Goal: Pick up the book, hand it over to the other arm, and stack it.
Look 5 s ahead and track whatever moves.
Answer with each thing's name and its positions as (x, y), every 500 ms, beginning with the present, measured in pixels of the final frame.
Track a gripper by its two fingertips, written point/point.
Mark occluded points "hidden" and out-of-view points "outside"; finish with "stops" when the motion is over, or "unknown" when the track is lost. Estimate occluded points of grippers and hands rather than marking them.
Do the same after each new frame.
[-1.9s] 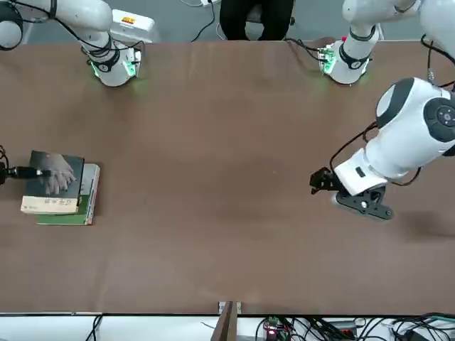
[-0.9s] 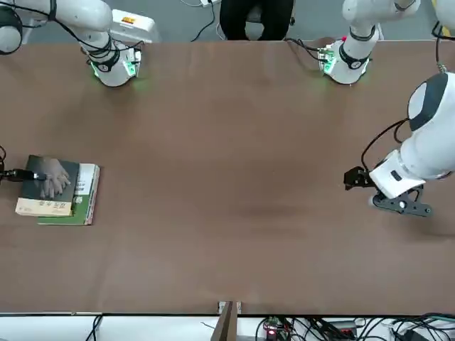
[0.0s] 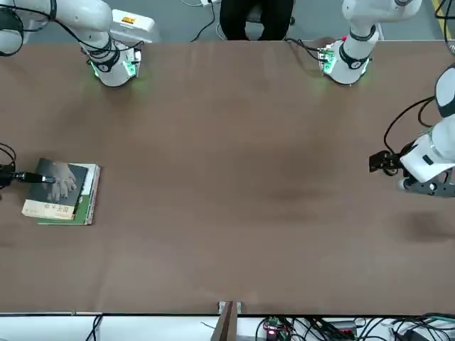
dark book with hands on cover: (55, 189) (60, 192) (60, 193) (59, 194) (60, 194) (60, 194) (61, 194) (63, 194) (65, 195) (68, 196) (68, 196)
left gripper: (55, 180)/(55, 181) (60, 183)/(60, 184) (60, 183)/(60, 185) (59, 184)/(59, 186) (60, 185)/(60, 187) (60, 185)/(60, 187) (61, 185)/(61, 187) (63, 186)/(63, 187) (63, 186)/(63, 188) (64, 186)/(65, 188) (58, 185)/(60, 186)
right gripper: (370, 167)/(370, 172) (373, 149)/(375, 155) (380, 130)/(382, 136) (391, 117)/(391, 123) (395, 112)/(396, 118) stops

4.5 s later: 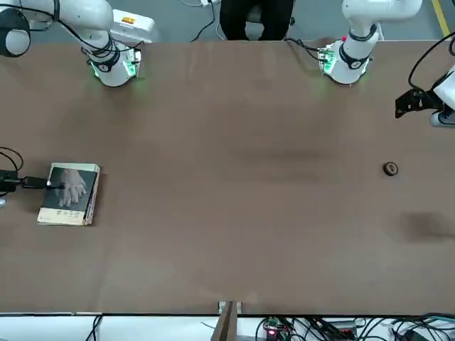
left gripper: (64, 186)/(65, 188) (58, 185)/(60, 186) (53, 183)/(55, 184) (48, 182)/(50, 183) (47, 182)/(50, 183) (53, 190)/(56, 189) (61, 198)/(63, 197) (60, 198)/(62, 197) (67, 193)/(68, 194) (62, 183)/(63, 186) (55, 172)/(55, 175)
right gripper: (395, 112)/(396, 118) (397, 112)/(398, 119) (398, 113)/(400, 119) (400, 113)/(401, 120) (400, 113)/(401, 120) (401, 114)/(402, 120) (402, 114)/(404, 121) (403, 114)/(405, 120) (403, 115)/(405, 121) (405, 116)/(407, 122) (407, 117)/(409, 123)

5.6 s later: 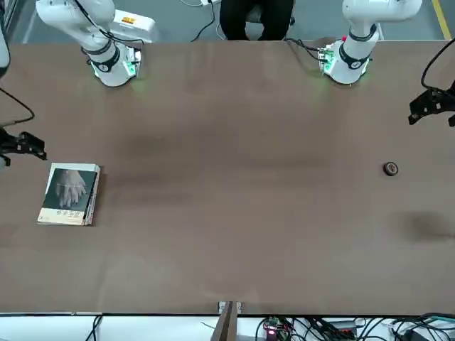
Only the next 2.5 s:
left gripper: (45, 156)/(45, 160) (47, 150)/(45, 154) (42, 147)/(40, 153) (44, 148)/(42, 154) (49, 155)/(47, 160) (50, 156)/(48, 161)

